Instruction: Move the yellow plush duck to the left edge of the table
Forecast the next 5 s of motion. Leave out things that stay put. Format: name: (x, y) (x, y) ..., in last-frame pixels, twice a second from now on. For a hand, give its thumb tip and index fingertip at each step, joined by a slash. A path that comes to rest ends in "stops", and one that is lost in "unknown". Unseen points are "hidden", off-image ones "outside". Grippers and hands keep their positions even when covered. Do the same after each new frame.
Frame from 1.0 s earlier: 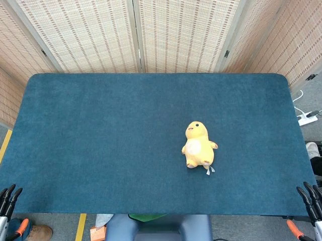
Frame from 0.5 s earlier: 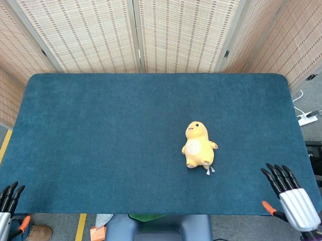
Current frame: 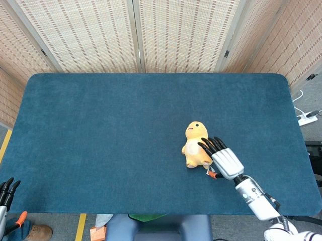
yellow plush duck: (198, 146) (198, 147) (173, 148) (132, 161) (124, 169) (124, 168) (124, 168) (124, 168) (123, 168) (113, 167) (94, 177)
left robot hand: (26, 212)/(20, 181) (25, 212)/(18, 181) (23, 213)/(16, 181) (22, 214)/(14, 182) (21, 214)/(12, 183) (34, 214)/(27, 184) (73, 208)/(73, 180) (111, 197)/(116, 171) (120, 190)/(127, 168) (116, 188)/(122, 167) (91, 200)/(101, 181)
right robot hand: (209, 172)/(198, 144) (201, 165)/(193, 145) (174, 164)/(167, 148) (137, 177)/(126, 162) (129, 185)/(116, 168) (161, 187)/(145, 161) (232, 197)/(224, 168) (277, 216)/(277, 184) (285, 217)/(287, 185) (286, 222)/(288, 188) (277, 226)/(278, 192)

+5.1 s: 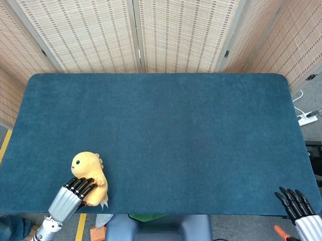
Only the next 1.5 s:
yellow plush duck: (90, 179) (71, 175) (70, 172) (70, 172)
left robot hand: (86, 203)/(96, 185) (67, 197)/(78, 179) (68, 192)/(78, 169) (58, 198)/(59, 175)
right robot hand: (275, 226)/(275, 193) (258, 230)/(254, 196) (251, 234)/(246, 202) (251, 236)/(246, 204)

